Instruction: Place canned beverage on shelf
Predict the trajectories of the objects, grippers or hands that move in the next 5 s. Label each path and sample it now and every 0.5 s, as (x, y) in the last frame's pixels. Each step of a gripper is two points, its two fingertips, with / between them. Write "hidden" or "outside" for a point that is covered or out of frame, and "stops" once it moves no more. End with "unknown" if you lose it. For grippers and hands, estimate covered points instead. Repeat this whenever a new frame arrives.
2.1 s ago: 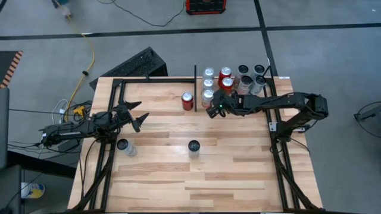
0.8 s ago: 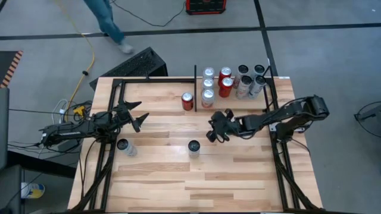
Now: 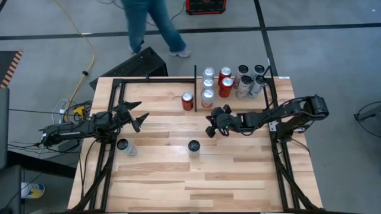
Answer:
robot's right gripper: (206, 117)/(206, 117) (206, 115)/(206, 115) (206, 114)/(206, 114) (204, 113)/(204, 113) (197, 112)/(198, 112) (189, 111)/(189, 111) (179, 95)/(179, 94) (174, 91)/(176, 87) (176, 96)/(177, 84) (178, 95)/(180, 82) (181, 84)/(181, 83)

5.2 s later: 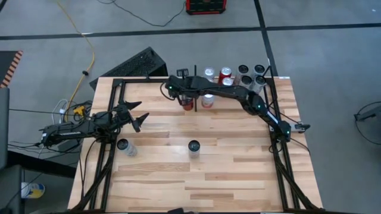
red soda can: (188, 102) (188, 102) (188, 103) (191, 107) (198, 116) (203, 118) hidden (204, 118) stops
robot's right gripper: (182, 85)/(182, 85) (186, 90)/(186, 90) (186, 95)/(186, 94) (185, 102)/(185, 102) (192, 112)/(192, 112) (198, 115)/(198, 115) (200, 117)/(200, 117) (203, 120)/(203, 119) (199, 118)/(200, 117) (199, 121)/(205, 112) (202, 124)/(211, 112)

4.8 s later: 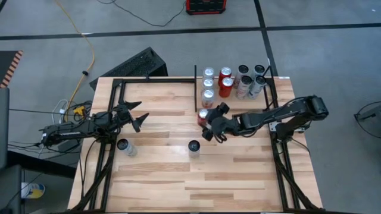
red soda can: (204, 118) (204, 118) (203, 118) (203, 118) (203, 118) (210, 121) (220, 123) (225, 122) (221, 128) (214, 132) (213, 135)
robot's right gripper: (199, 123)/(207, 110) (201, 121)/(210, 110) (200, 115)/(210, 105) (197, 117)/(207, 107) (195, 118)/(205, 108) (198, 123)/(205, 114) (215, 124)/(222, 115) (220, 115)/(230, 108) (214, 127)/(223, 119) (211, 129)/(221, 120) (209, 129)/(219, 117)

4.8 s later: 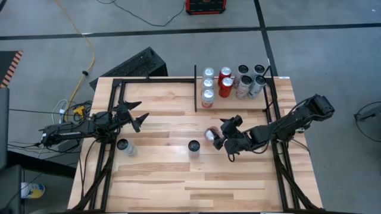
red soda can: (213, 134) (213, 136) (213, 138) (212, 139) (211, 139) (211, 136) (218, 133) (222, 133) (224, 134) stops
robot's right gripper: (210, 130)/(220, 119) (210, 132)/(218, 120) (213, 146)/(222, 136) (212, 148)/(220, 138) (213, 147)/(222, 138) (212, 146)/(219, 136) (226, 142)/(231, 129) (230, 140)/(236, 129) (227, 140)/(233, 129) (227, 138)/(233, 127) (226, 130)/(233, 117)

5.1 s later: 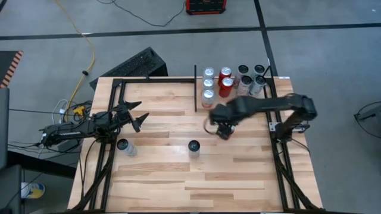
red soda can: (227, 132) (226, 131) (226, 131) (227, 131) (227, 131) (227, 130) (227, 128) (228, 125) (229, 121) (228, 109) (227, 104)
robot's right gripper: (225, 128)/(232, 115) (225, 130)/(234, 118) (224, 125)/(233, 115) (223, 130)/(233, 120) (224, 128)/(235, 120) (223, 129)/(234, 121) (223, 126)/(233, 120) (224, 125)/(233, 120) (225, 117)/(234, 112) (225, 107)/(234, 101) (222, 98)/(231, 93)

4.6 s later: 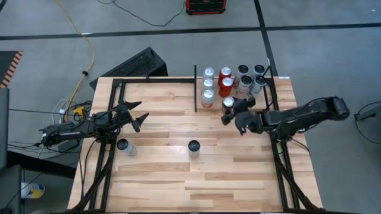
red soda can: (228, 106) (227, 103) (225, 100) stops
robot's right gripper: (224, 103)/(233, 97) (222, 98)/(231, 93) (221, 96)/(230, 91) (221, 95)/(230, 90) (221, 95)/(231, 90) (220, 94)/(231, 88) (210, 94)/(221, 85) (190, 149)/(192, 133) (189, 147)/(197, 134) (190, 148)/(198, 136) (188, 149)/(197, 137)

